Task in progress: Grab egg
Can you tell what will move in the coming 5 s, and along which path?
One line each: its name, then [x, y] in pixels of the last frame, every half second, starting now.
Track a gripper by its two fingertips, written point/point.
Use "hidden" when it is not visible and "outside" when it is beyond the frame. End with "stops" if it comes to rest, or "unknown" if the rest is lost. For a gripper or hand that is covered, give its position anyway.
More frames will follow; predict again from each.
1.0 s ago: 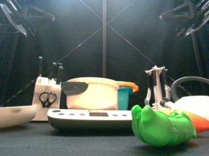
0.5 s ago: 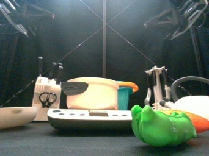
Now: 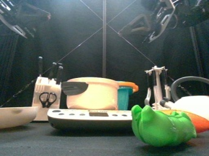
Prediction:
robot's left gripper: [44, 14]/[44, 14] [43, 27]/[43, 27] [43, 35]/[43, 35] [40, 39]/[40, 39] [39, 39]/[39, 39] [38, 40]/[38, 40] [38, 41]/[38, 41] stops
robot's right gripper: [122, 33]/[122, 33] [100, 55]/[100, 55] [88, 60]/[89, 68] [87, 71]/[89, 80] [82, 76]/[85, 84] [82, 78]/[86, 86] [84, 87]/[87, 93] [84, 88]/[87, 93] [84, 88]/[87, 93] [85, 79]/[87, 84] [86, 79]/[88, 84]

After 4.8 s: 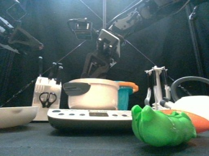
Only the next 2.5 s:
white egg: hidden hidden hidden hidden [91, 77] [93, 71]
robot's right gripper: [85, 79]/[87, 83] [91, 83]/[92, 89] [92, 92]/[92, 95] [89, 87]/[90, 90] [91, 68]/[91, 73] [91, 62]/[91, 68]

